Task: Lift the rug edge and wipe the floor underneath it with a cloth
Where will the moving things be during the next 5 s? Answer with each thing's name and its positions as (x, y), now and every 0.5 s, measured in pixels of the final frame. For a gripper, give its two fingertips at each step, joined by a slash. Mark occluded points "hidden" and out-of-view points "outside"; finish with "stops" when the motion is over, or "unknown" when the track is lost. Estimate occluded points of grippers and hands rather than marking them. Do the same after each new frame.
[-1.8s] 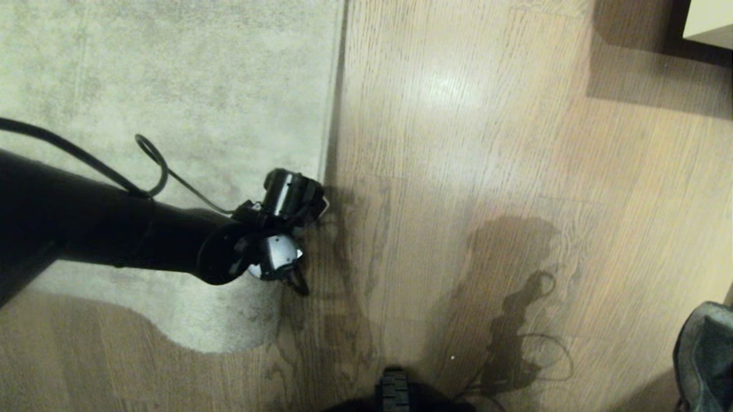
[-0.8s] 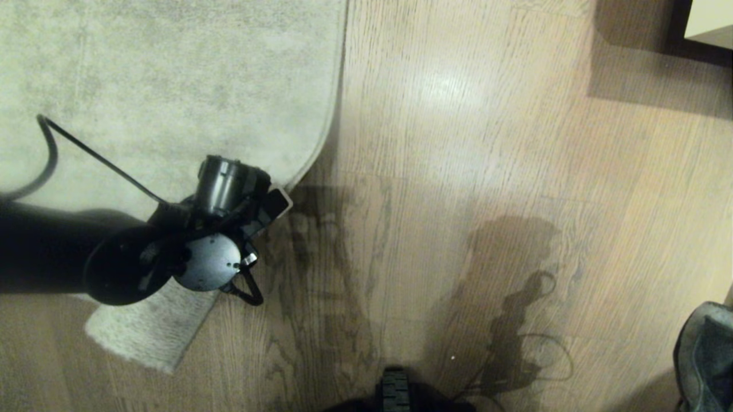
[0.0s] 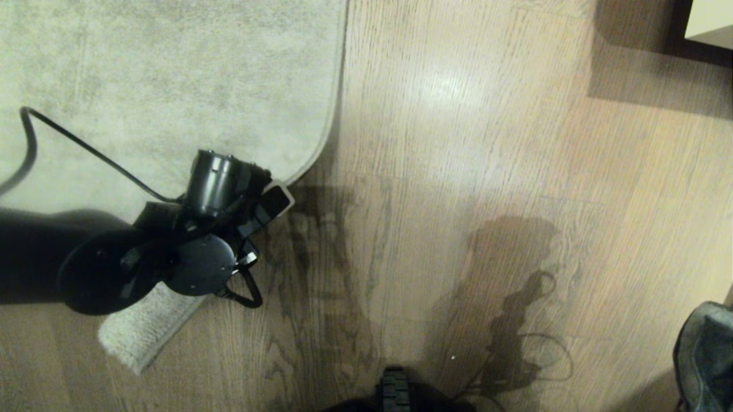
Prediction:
robot's left gripper: (209, 200)/(248, 249) (203, 237)/(245, 285) (178, 275)/(224, 322) (165, 296)/(217, 338) (172, 295)/(223, 335) (192, 298)/(220, 319) (201, 306)/(205, 310) (200, 300)/(205, 304) (207, 265)/(212, 268) (194, 242)/(199, 245) (179, 225)/(185, 229)

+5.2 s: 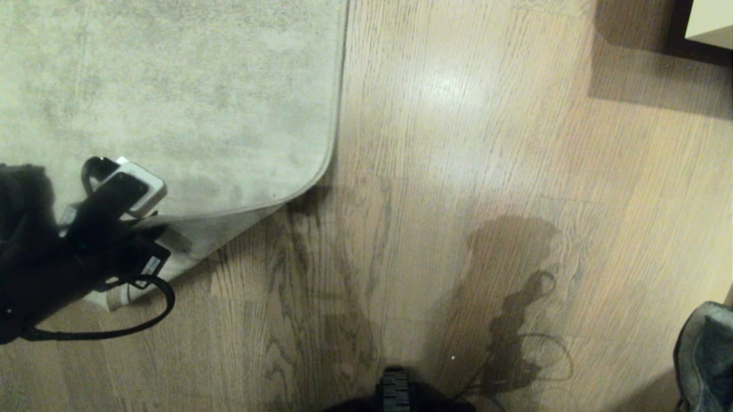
light grey rug: (155, 134) (152, 132) (153, 133) (154, 133) (155, 133) (155, 133) (167, 131) (183, 129) (186, 129) (188, 132) (193, 139)
robot's left gripper: (169, 222)/(175, 225) (149, 201)/(155, 204) (152, 206)/(158, 209) (153, 210)/(159, 213) (156, 212)/(161, 215) (157, 216)/(162, 218) (157, 217)/(163, 220) (157, 219)/(163, 222) (158, 220)/(163, 223) (159, 223)/(164, 226) (160, 226)/(165, 229)

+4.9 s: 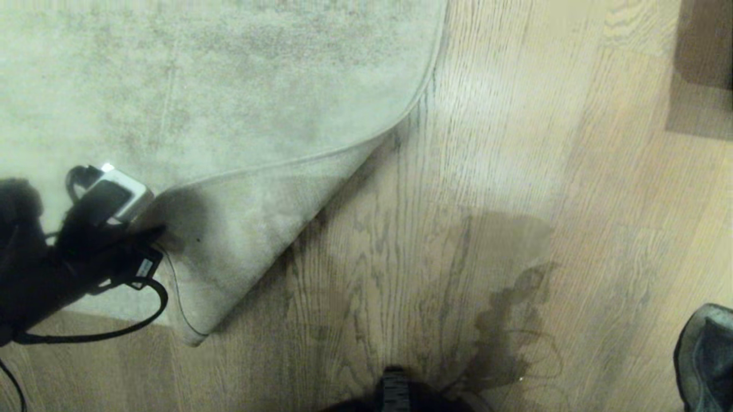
dark grey and light blue cloth: (716, 364) (716, 364) (716, 364) (716, 364) (716, 364) (716, 364) (716, 364) (716, 364) (716, 364) (712, 363) (676, 352)
robot's left gripper: (160, 225)/(165, 228) (161, 235)/(166, 238) (164, 250)/(169, 253) (171, 238)/(177, 241) (169, 223)/(174, 226) (159, 217)/(164, 219) (168, 248)/(173, 250) (167, 234)/(172, 236) (166, 214)/(172, 216) (166, 222)/(172, 224) (162, 220)/(168, 221)

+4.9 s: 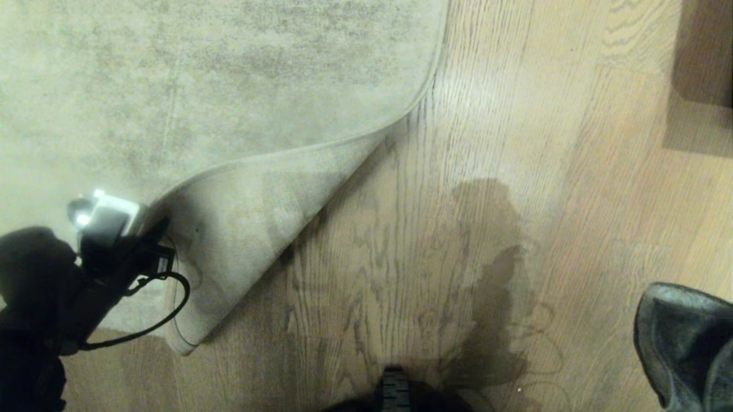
dark grey and light blue cloth: (693, 357) (565, 322) (438, 288) (340, 258) (337, 235) (368, 203) (417, 183) (370, 256) (325, 308) (303, 293) (341, 244)
robot's right gripper: outside (631, 309)/(631, 308) (444, 268)/(445, 267) (341, 256)/(342, 255) (343, 233)/(344, 233) (389, 195)/(390, 195) (434, 180)/(435, 180) (388, 255)/(389, 254) (336, 320)/(338, 319) (304, 307)/(305, 307) (353, 248)/(354, 247)

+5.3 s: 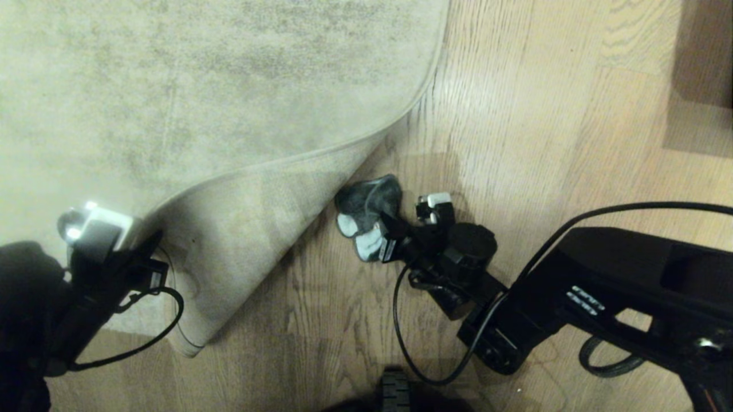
dark grey and light blue cloth: (369, 214) (387, 211) (341, 274) (270, 362) (304, 309) (341, 255) (396, 188) (400, 205) (355, 270) (338, 276) (377, 229)
robot's right gripper: (384, 211)/(385, 210) (423, 193)/(424, 192) (336, 304)/(338, 303) (264, 386)/(266, 385) (307, 322)/(308, 321) (354, 248)/(355, 248) (422, 174)/(423, 174) (424, 197)/(425, 197) (364, 281)/(365, 281) (334, 284)/(335, 284) (397, 216)/(398, 216)

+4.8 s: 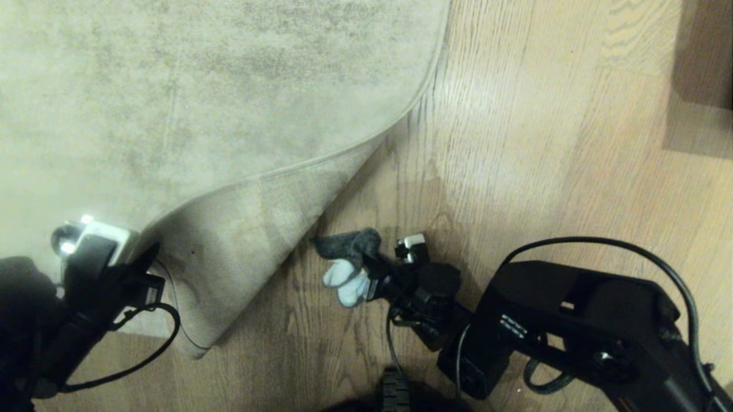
dark grey and light blue cloth: (348, 263) (421, 177) (494, 144) (577, 170) (663, 217) (696, 284) (695, 364) (694, 394) (692, 387) (693, 383) (697, 381)
robot's left gripper: (155, 247)/(160, 248) (156, 248)/(161, 249) (162, 248)/(168, 250) (168, 247)/(174, 249) (175, 248)/(181, 250) stops
robot's right gripper: (368, 250)/(369, 250) (449, 167)/(450, 167) (518, 136)/(519, 136) (603, 150)/(605, 150) (730, 216)/(731, 216) outside outside outside outside outside outside

